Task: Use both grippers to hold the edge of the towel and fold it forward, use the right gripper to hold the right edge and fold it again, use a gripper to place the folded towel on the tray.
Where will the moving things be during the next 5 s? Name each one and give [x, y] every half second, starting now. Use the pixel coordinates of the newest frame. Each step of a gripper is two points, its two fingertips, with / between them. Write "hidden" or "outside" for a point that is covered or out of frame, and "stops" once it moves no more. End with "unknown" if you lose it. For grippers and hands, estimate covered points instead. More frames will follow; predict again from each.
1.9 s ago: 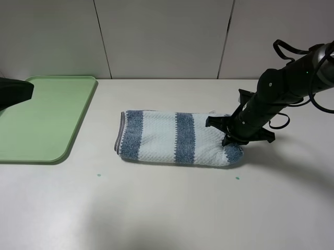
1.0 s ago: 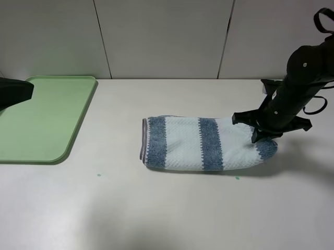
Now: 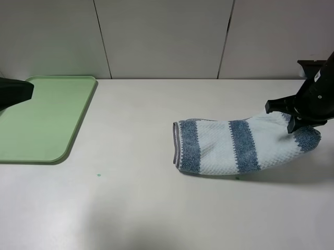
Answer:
blue and white striped towel: [243, 146] [235, 146] [220, 147] [202, 144] [188, 141] [190, 142] [210, 144] [212, 138] [227, 129] [212, 136] [201, 143]
right gripper: [289, 132]/[293, 133] [274, 130]/[278, 131] [249, 129]/[254, 130] [229, 126]/[233, 127] [213, 122]/[218, 123] [217, 128]/[222, 128] [249, 134]/[253, 134] [249, 119]/[254, 120] [257, 100]/[262, 101] [232, 107]/[236, 108] [213, 118]/[217, 119]

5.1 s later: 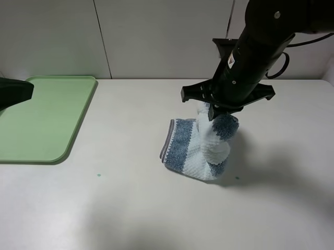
blue and white striped towel: [200, 144] [196, 146] [194, 147] [194, 144] [194, 145] [192, 145] [190, 144] stops
right gripper: [210, 120]/[214, 120] [189, 125]/[194, 125] [187, 128]/[191, 127] [175, 141]/[201, 134] [169, 140]/[191, 132] [208, 128]/[231, 126] [246, 117]/[271, 120] [277, 108]/[303, 116] outside outside outside

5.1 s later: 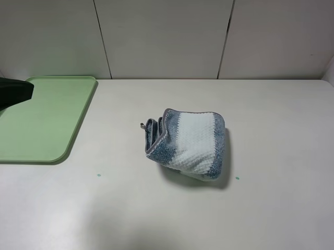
left gripper: [33, 85]/[31, 98] [33, 85]/[31, 98] [33, 85]/[31, 98] [33, 85]/[31, 98] [40, 90]/[38, 103] [102, 110]/[99, 121] [138, 113]/[134, 123] [162, 124]/[154, 138] [182, 130]/[169, 148] [194, 139]/[178, 154] [196, 141]/[182, 154]

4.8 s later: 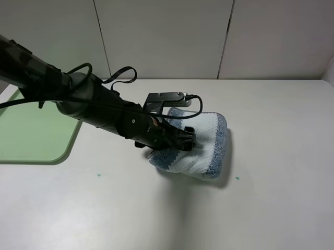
blue and white striped towel: [190, 145] [188, 144] [187, 143] [182, 143] [157, 139] [124, 131] [91, 120] [71, 114] [50, 108] [47, 109] [45, 110]
left gripper: [195, 141]/[180, 155] [197, 141]/[185, 151] [198, 141]/[189, 149] [193, 140]/[184, 148] [167, 133]/[159, 141] [133, 124]/[126, 132] [102, 110]/[95, 118] [82, 105]/[75, 113] [61, 99]/[54, 107] [58, 102]/[51, 110] [55, 106]/[48, 113]

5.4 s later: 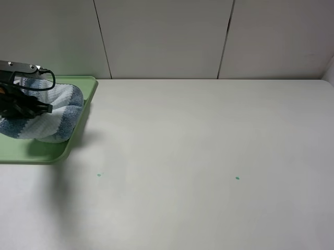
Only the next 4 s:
left gripper: [52, 109]/[45, 116] [53, 106]/[43, 120] [50, 100]/[37, 116] [35, 88]/[25, 97] [18, 82]/[13, 90] outside outside outside outside

